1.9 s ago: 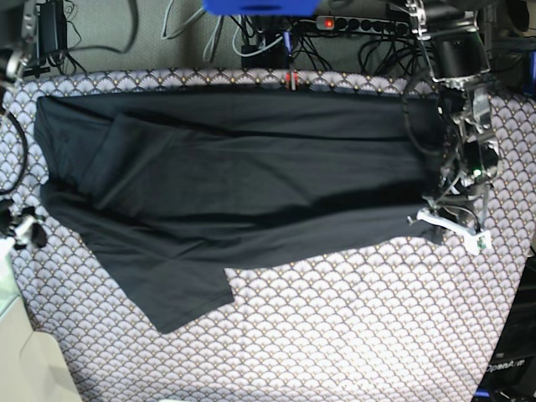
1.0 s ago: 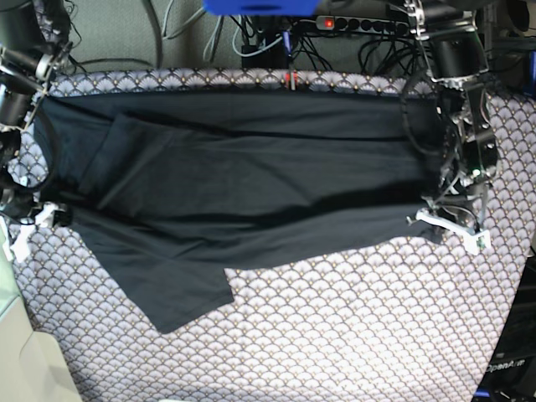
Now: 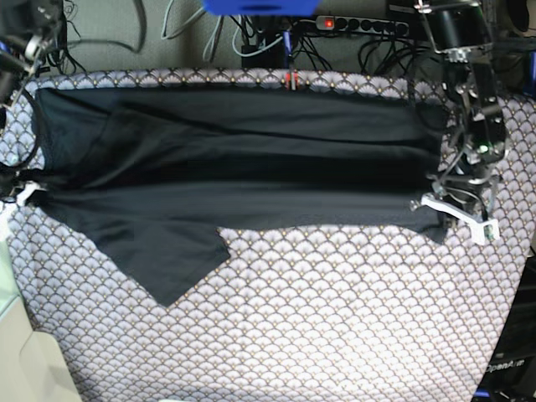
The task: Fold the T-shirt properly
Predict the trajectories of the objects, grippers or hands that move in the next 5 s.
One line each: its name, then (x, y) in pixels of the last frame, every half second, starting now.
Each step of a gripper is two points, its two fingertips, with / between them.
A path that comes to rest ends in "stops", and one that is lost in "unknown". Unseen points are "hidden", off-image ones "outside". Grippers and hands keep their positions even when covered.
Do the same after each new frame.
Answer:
dark grey T-shirt: (229, 167) (229, 161) (229, 156) (229, 151) (229, 146) (229, 141) (229, 137) stops
robot's left gripper: (442, 225)/(441, 225) (455, 221)/(454, 222) (457, 205)/(456, 206) (475, 204)/(474, 204) (461, 167)/(459, 167) (457, 158)/(456, 158) (461, 153)/(460, 153) (463, 150)/(456, 151) (453, 150)/(441, 148) (446, 157)/(445, 157) (448, 156)/(439, 156)
robot's right gripper: (42, 201)/(41, 201) (53, 178)/(52, 178) (46, 172)/(45, 172) (43, 158)/(42, 158) (46, 141)/(45, 141) (47, 133)/(46, 133) (46, 120)/(45, 120) (48, 110)/(40, 111) (59, 106)/(44, 109) (58, 110)/(43, 114) (58, 127)/(40, 135)

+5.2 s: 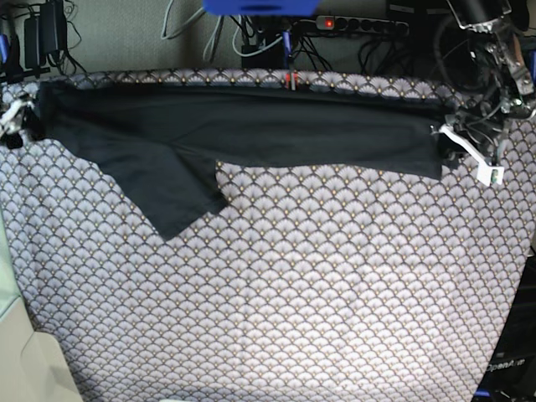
dark grey T-shirt: (229, 137) (229, 137) (229, 137) (229, 137) (229, 138) (230, 136) (234, 131) (240, 127) stops
robot's right gripper: (45, 142)/(26, 149) (123, 204)/(105, 211) (137, 206)/(121, 209) (157, 190)/(141, 195) (168, 172)/(164, 174) (168, 181)/(167, 182) (179, 128)/(178, 130) (177, 109)/(176, 111) (177, 96)/(164, 114) (149, 122)/(130, 141) (118, 119)/(98, 135)

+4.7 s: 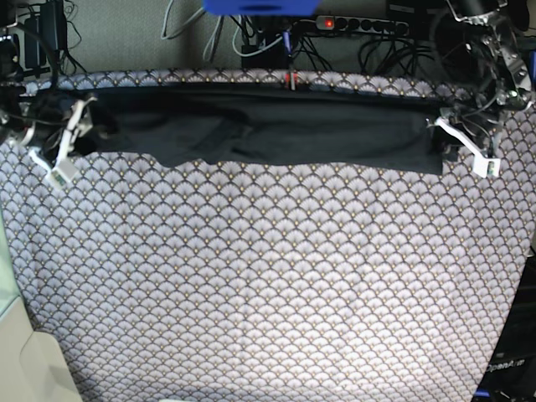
robot's left gripper: (442, 148)/(433, 148) (442, 148)/(433, 148) (447, 149)/(437, 148) (450, 148)/(440, 148) (450, 148)/(440, 147) (452, 163)/(442, 162) (448, 160)/(437, 159) (448, 141)/(438, 141) (455, 151)/(445, 151) (445, 148)/(429, 146) (485, 138)/(455, 138)
robot's right gripper: (116, 132)/(97, 149) (122, 114)/(102, 129) (105, 115)/(86, 129) (53, 144)/(32, 154) (51, 123)/(32, 127) (56, 149)/(36, 157) (128, 132)/(104, 149) (160, 113)/(139, 128) (162, 110)/(153, 115) stops

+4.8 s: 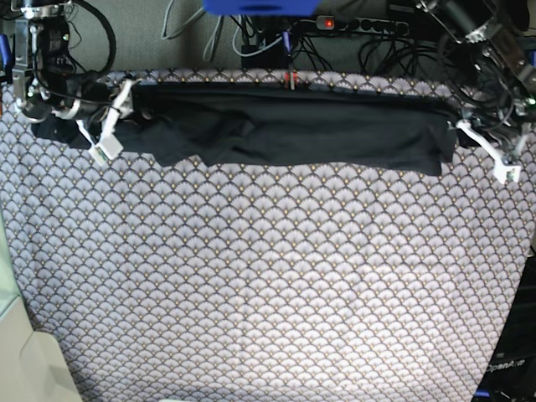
dark grey T-shirt: (241, 126) (241, 126) (241, 126) (241, 126) (240, 126) (239, 126) (224, 129) (199, 130) (190, 130) (187, 129) (185, 126)
robot's left gripper: (477, 143)/(461, 142) (484, 139)/(451, 139) (472, 149)/(439, 151) (456, 144)/(426, 147) (442, 146)/(413, 150) (418, 139)/(415, 139) (369, 162)/(366, 161) (298, 167)/(295, 166) (221, 163)/(217, 161) (221, 161)/(205, 154) (211, 175)/(190, 161)

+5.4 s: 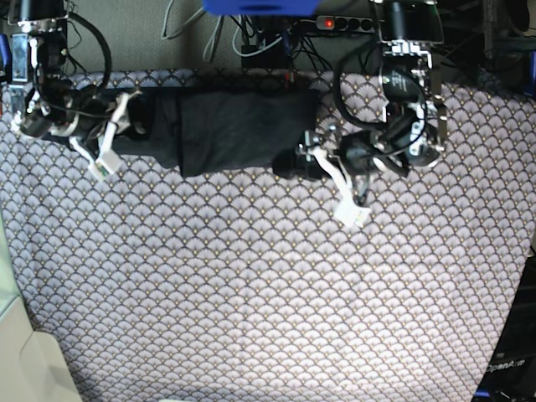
robot's left gripper: (296, 173)/(275, 168) (302, 156)/(281, 152) stops
robot's right gripper: (151, 126)/(141, 133) (91, 147)/(80, 153) (40, 130)/(17, 132) (50, 132)/(25, 129) (41, 137)/(16, 134) (44, 125)/(22, 121) (54, 127)/(31, 124) (54, 125)/(31, 122) (44, 129)/(23, 126) (59, 128)/(36, 130) (58, 124)/(35, 127)

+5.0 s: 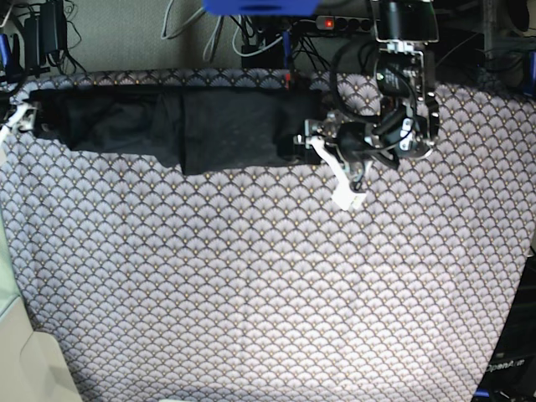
dark grey T-shirt: (184, 126) (184, 126) (184, 126) (184, 126) (184, 126) (185, 126) (185, 126) (187, 127) (191, 128) (198, 129) (210, 129)
robot's left gripper: (301, 156)/(280, 152) (301, 155)/(280, 152) (301, 154)/(280, 150) (300, 153)/(279, 150) (300, 154)/(279, 151) (300, 154)/(279, 151) (300, 154)/(279, 151) (300, 154)/(279, 151) (300, 154)/(279, 151) (297, 155)/(277, 153) (302, 166)/(283, 164)
robot's right gripper: (58, 124)/(35, 127) (59, 130)/(36, 133) (51, 128)/(23, 132) (43, 128)/(14, 131) (39, 122)/(10, 121) (53, 116)/(25, 117) (60, 117)/(32, 118) (73, 113)/(64, 114) (77, 126)/(75, 127) (94, 131)/(92, 132) (129, 138)/(127, 140)

